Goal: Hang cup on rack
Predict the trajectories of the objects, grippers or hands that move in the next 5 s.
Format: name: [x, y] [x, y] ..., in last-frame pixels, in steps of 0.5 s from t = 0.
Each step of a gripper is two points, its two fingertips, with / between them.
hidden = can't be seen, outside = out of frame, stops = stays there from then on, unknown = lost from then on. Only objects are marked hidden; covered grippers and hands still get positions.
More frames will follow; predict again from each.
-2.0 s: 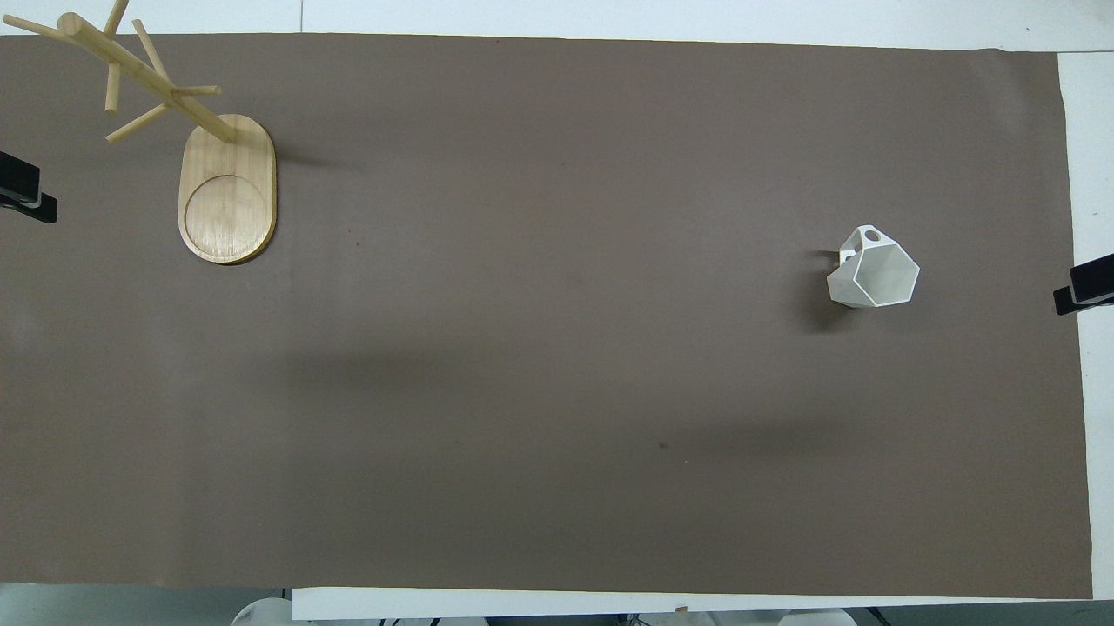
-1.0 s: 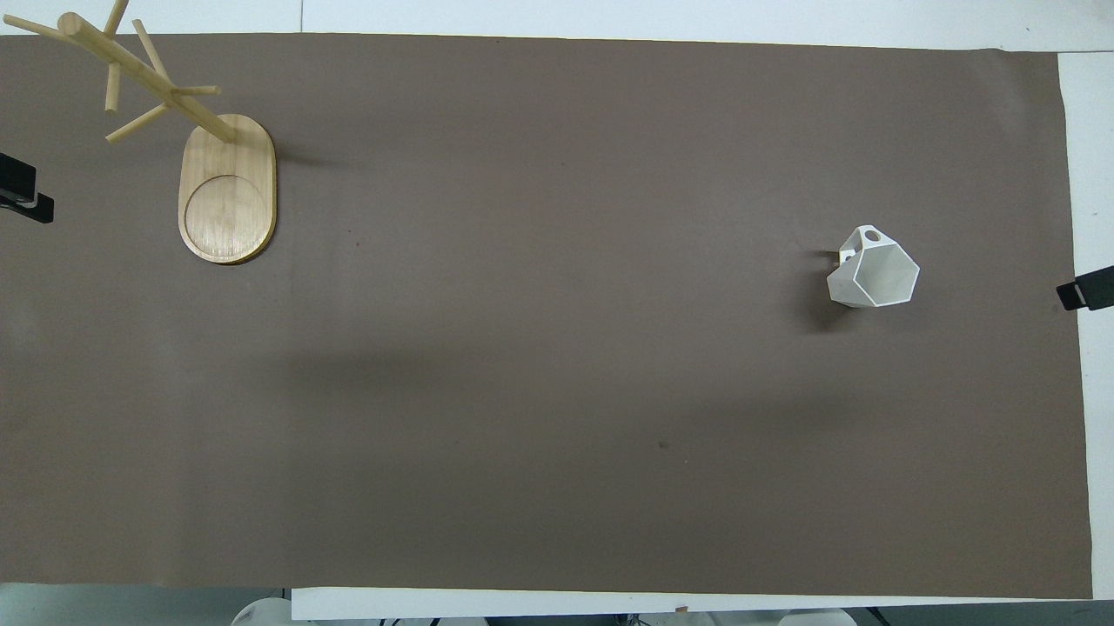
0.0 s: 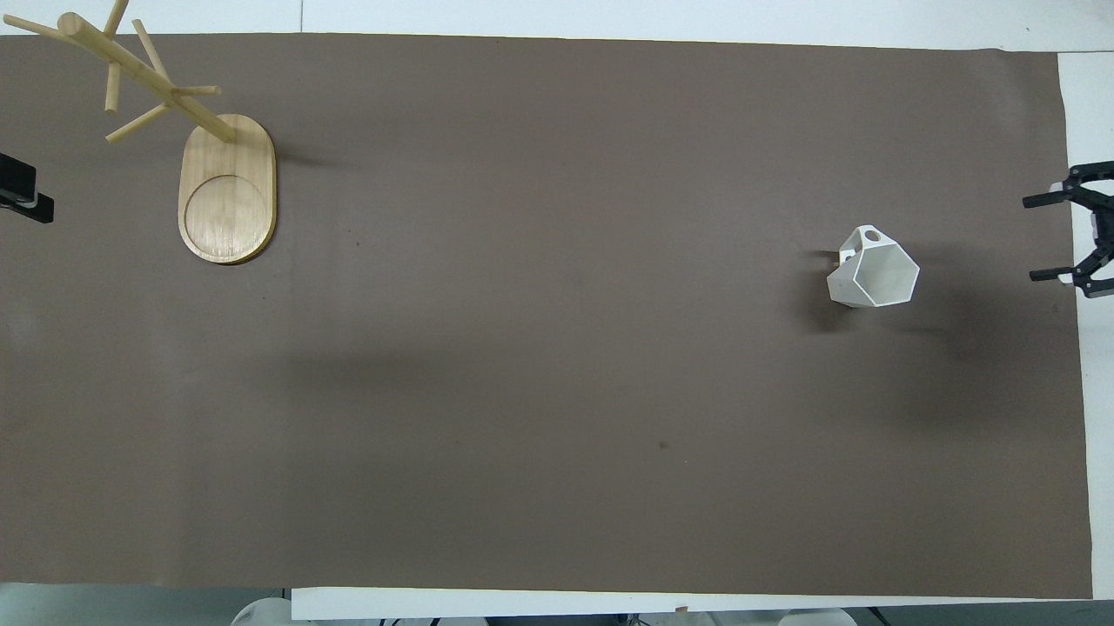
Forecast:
white hexagonal cup: [874, 270] [874, 270] [874, 270] [874, 270] [872, 270] [858, 268] [830, 237] [689, 208] [572, 200] [515, 216] [509, 216]
robot's left gripper: [38, 211]/outside [38, 211]/outside [38, 211]/outside [38, 211]/outside [38, 211]/outside [38, 211]/outside [38, 211]/outside [38, 211]/outside [38, 211]/outside [131, 188]/[33, 213] [269, 211]/[180, 246]
robot's right gripper: [1029, 206]/[1034, 274] [931, 217]/[943, 279] [882, 242]/[891, 301] [866, 251]/[876, 311] [840, 250]/[849, 310] [819, 260]/[828, 310] [786, 218]/[795, 270] [643, 195]/[645, 247] [548, 194]/[542, 244] [506, 208]/[499, 259] [503, 207]/[494, 258]

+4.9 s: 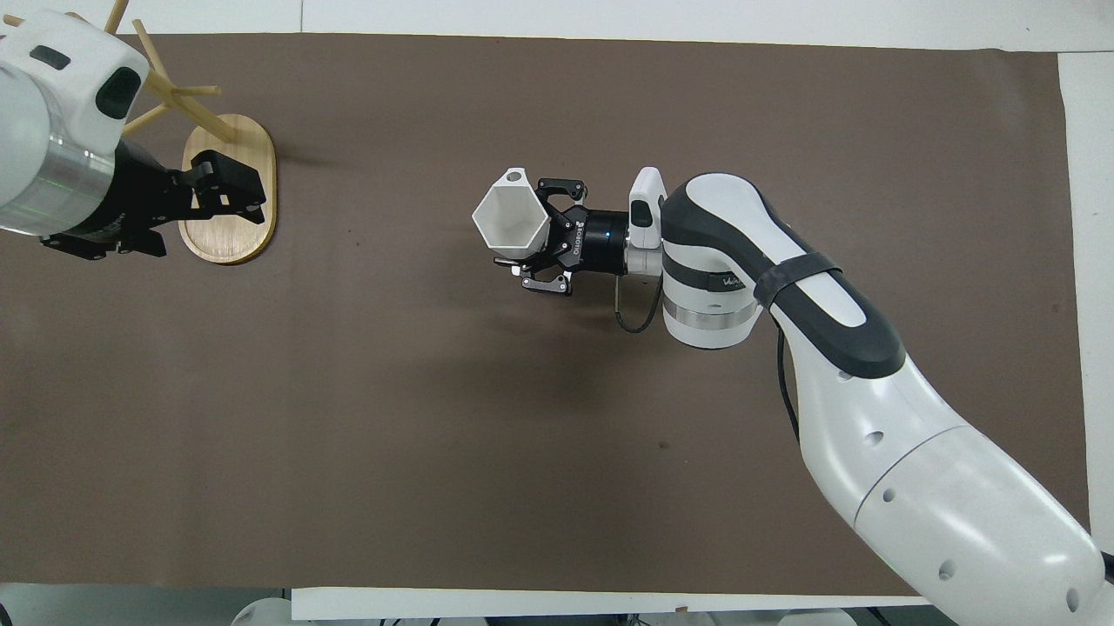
white hexagonal cup: [510, 216] [505, 217] [501, 219] [500, 220] [495, 216] [464, 183] [404, 158] [331, 170] [277, 141] [259, 125] [222, 120]
robot's left gripper: [245, 212]/[153, 242] [413, 217]/[343, 263] [481, 229]/[427, 263] [472, 242]/[469, 244] [471, 239]/[469, 240] [452, 214]/[450, 216] [356, 181]/[354, 183] [320, 217]/[319, 218] [246, 175]/[245, 176] [244, 155]/[243, 157] [203, 154]/[202, 156]
robot's right gripper: [505, 206]/[497, 257] [500, 209]/[492, 260] [494, 210]/[485, 261] [493, 212]/[484, 263] [497, 206]/[487, 263] [541, 196]/[529, 264] [749, 203]/[754, 276] [901, 216]/[920, 293] [1010, 244]/[995, 322] outside/[1064, 315] outside/[1032, 291]

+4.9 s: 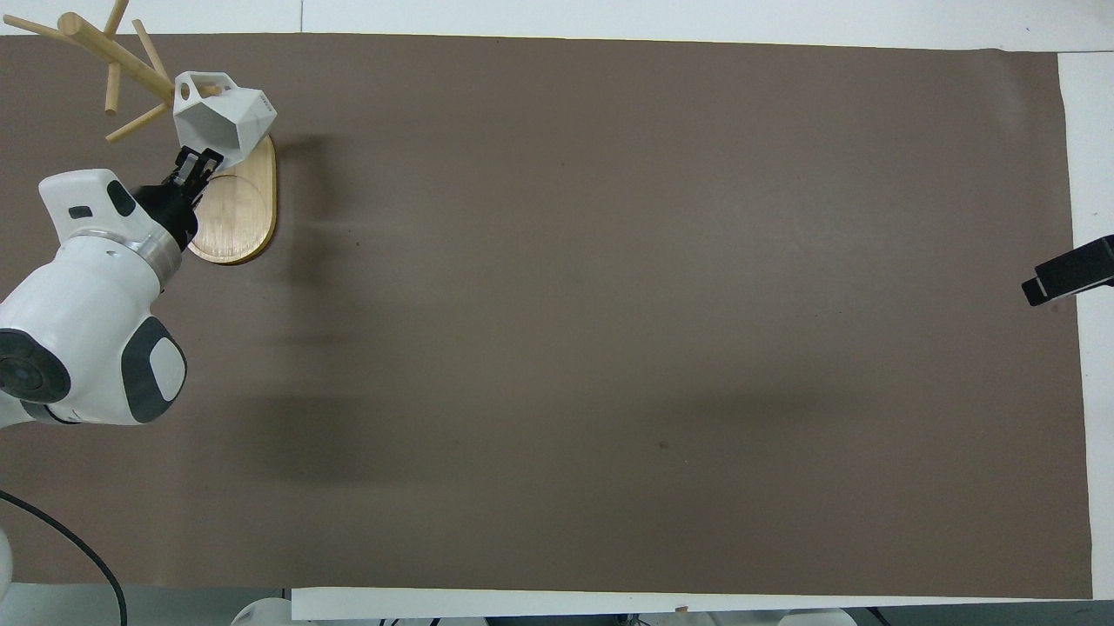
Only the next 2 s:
robot's left gripper: [209, 154]/[208, 155] [203, 133]/[191, 162] [194, 163]/[150, 217] [144, 231]/[61, 261] [71, 227]/outside
robot's right gripper: outside/[1033, 293] outside/[1061, 301] outside/[1059, 305] outside/[1067, 309] outside/[1069, 309]

